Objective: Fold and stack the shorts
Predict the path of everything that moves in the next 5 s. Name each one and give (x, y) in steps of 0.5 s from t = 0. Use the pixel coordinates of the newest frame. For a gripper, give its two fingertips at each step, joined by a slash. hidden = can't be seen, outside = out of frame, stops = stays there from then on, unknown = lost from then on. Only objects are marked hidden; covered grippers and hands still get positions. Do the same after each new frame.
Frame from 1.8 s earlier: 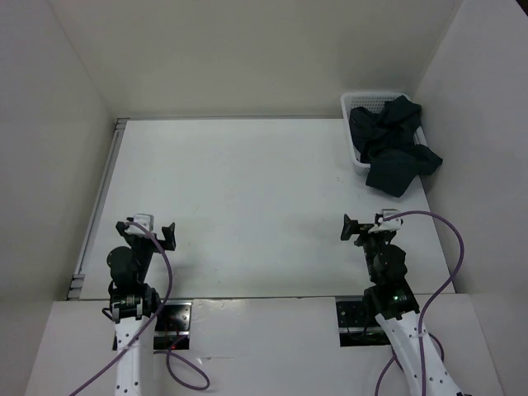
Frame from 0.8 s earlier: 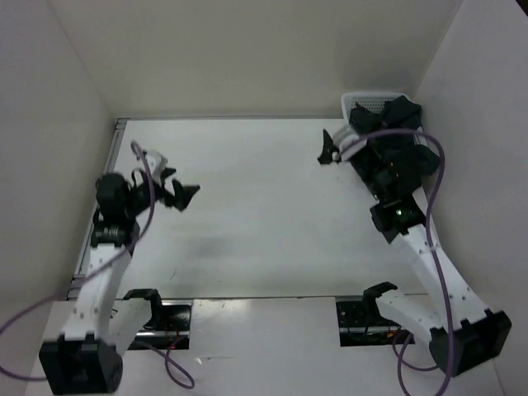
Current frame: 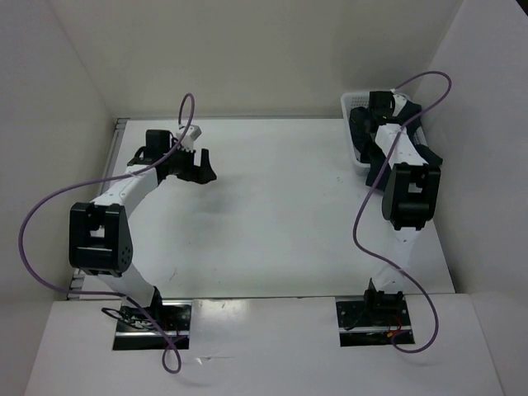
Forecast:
dark shorts: (393, 145) (393, 145) (394, 144) (394, 140) (365, 106) (300, 153) (250, 189) (250, 189) (250, 189) (254, 185) (261, 185)
robot's left gripper: (196, 171)/(215, 177) (198, 170)/(217, 175) (200, 167)/(218, 172) (196, 149)/(216, 156) (183, 132)/(206, 145) (162, 144)/(187, 152) (179, 175)/(201, 180) (180, 198)/(203, 203) (188, 203)/(205, 207) (193, 188)/(193, 188) (183, 134)/(208, 139)
robot's right gripper: (363, 132)/(376, 140) (361, 142)/(374, 150) (370, 133)/(370, 133) (375, 93)/(375, 93) outside (269, 37)/(270, 37) (265, 110)/(286, 111) (252, 160)/(270, 151) (260, 160)/(262, 159) (280, 155)/(280, 155) (316, 163)/(316, 163)

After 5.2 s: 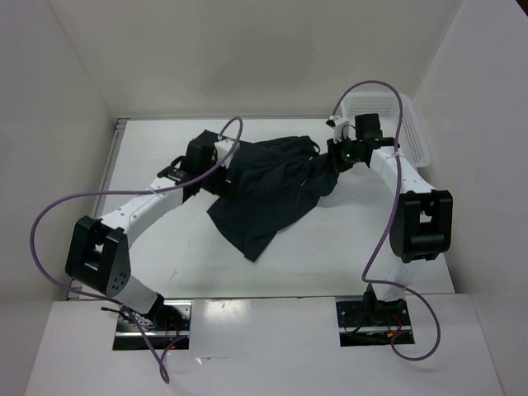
dark shorts: (264, 186) (261, 186) (256, 186) (257, 188) (257, 188) (257, 187) (254, 167) (250, 153) (251, 193) stops
robot's left gripper: (213, 179)/(235, 190) (209, 208)/(229, 218) (205, 191)/(207, 192) (192, 184)/(207, 188) (201, 217)/(215, 223) (211, 228)/(211, 228) (204, 178)/(204, 178) (176, 163)/(176, 163) (172, 226)/(193, 235) (174, 233)/(196, 244) (185, 231)/(200, 238)
robot's right gripper: (324, 169)/(324, 169) (320, 184)/(320, 184) (325, 193)/(325, 193) (325, 206)/(334, 198) (326, 208)/(335, 200) (326, 202)/(329, 200) (316, 158)/(316, 158) (322, 142)/(322, 142) (334, 220)/(344, 208) (321, 224)/(328, 207) (316, 226)/(318, 215)

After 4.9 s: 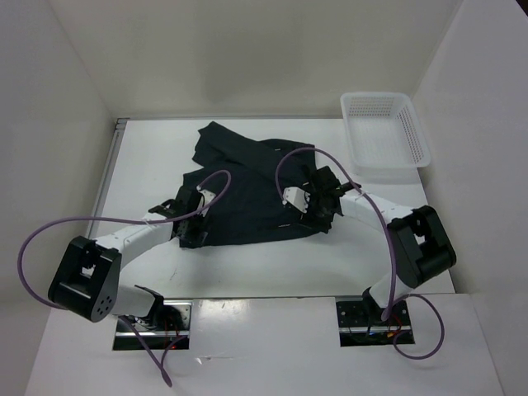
dark shorts: (251, 193) (252, 195) (251, 203) (248, 214) stops
robot's left gripper: (179, 231)/(200, 241) (194, 240)/(194, 240) (181, 253)/(186, 256) (187, 198)/(202, 203) (187, 173)/(203, 177) (191, 169)/(205, 172) (193, 185)/(193, 185) (176, 204)/(191, 207) (182, 148)/(200, 151) (190, 153)/(203, 155) (199, 157)/(199, 157)
robot's right gripper: (316, 229)/(320, 211) (317, 221)/(317, 221) (326, 239)/(325, 224) (296, 199)/(302, 184) (293, 167)/(303, 160) (296, 163)/(308, 157) (303, 165)/(303, 165) stops

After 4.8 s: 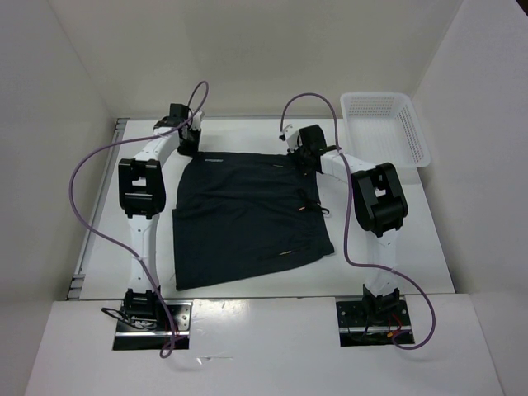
dark shorts: (246, 216) (247, 209) (247, 208) (246, 222) (248, 226) (248, 226) (250, 226) (255, 225) stops
robot's left gripper: (198, 158)/(198, 158) (194, 122)/(194, 122) (192, 163)/(192, 163) (181, 202)/(181, 202) (177, 246)/(186, 251) (184, 248)/(197, 255) (191, 255)/(203, 263) (195, 263)/(195, 263) (205, 260)/(212, 266) (192, 227)/(203, 232) (188, 201)/(202, 203)
robot's right gripper: (300, 167)/(300, 167) (301, 144)/(301, 144) (311, 154)/(311, 154) (318, 198)/(318, 198) (323, 226)/(325, 211) (310, 222)/(313, 204) (310, 227)/(310, 212) (312, 214)/(312, 214) (319, 207)/(319, 205) (314, 209)/(316, 197) (283, 216)/(284, 213)

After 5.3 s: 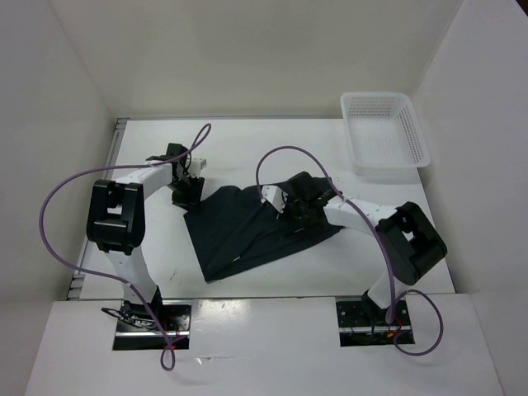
dark shorts: (258, 225) (254, 215) (247, 206) stops
robot's left gripper: (191, 210)/(200, 211) (194, 207)/(194, 207) (185, 171)/(195, 173) (173, 173)/(187, 175) (177, 225)/(188, 225) (181, 230)/(192, 230) (186, 233)/(186, 233) (179, 226)/(179, 226) (181, 235)/(184, 235) (173, 196)/(184, 197) (184, 180)/(195, 181)
robot's right gripper: (288, 220)/(288, 218) (296, 224)/(296, 224) (271, 203)/(271, 202) (301, 181)/(313, 175) (310, 207)/(322, 205) (309, 211)/(321, 212) (315, 214)/(315, 214) (326, 221)/(326, 221) (328, 233)/(333, 225) (324, 203)/(338, 185) (298, 191)/(299, 190)

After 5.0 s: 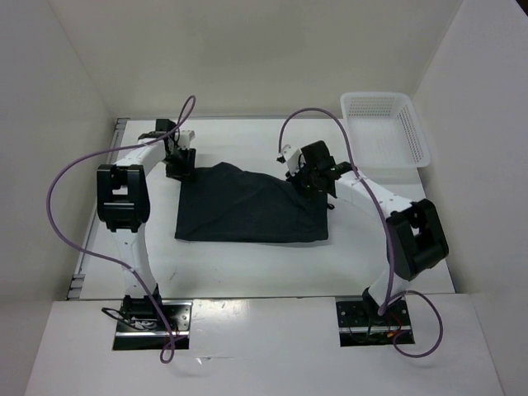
dark shorts: (245, 207) (246, 205) (247, 203) (249, 196) (249, 196) (249, 196) (248, 199) (250, 198) (257, 198) (271, 197) (255, 196)
robot's left gripper: (184, 180)/(195, 180) (191, 169)/(200, 169) (192, 169)/(192, 169) (190, 170)/(190, 170) (191, 167)/(193, 167) (189, 170)/(190, 170) (187, 171)/(188, 171) (187, 171)/(189, 172) (183, 171)/(195, 172) (205, 183)/(216, 184) (222, 178)/(222, 178)
robot's right gripper: (298, 193)/(299, 192) (302, 203)/(302, 203) (308, 199)/(308, 199) (311, 175)/(315, 172) (315, 209)/(329, 197) (319, 212)/(335, 205) (319, 216)/(324, 213) (322, 212)/(322, 212) (332, 206)/(332, 206) (344, 187)/(344, 187) (286, 174)/(286, 174)

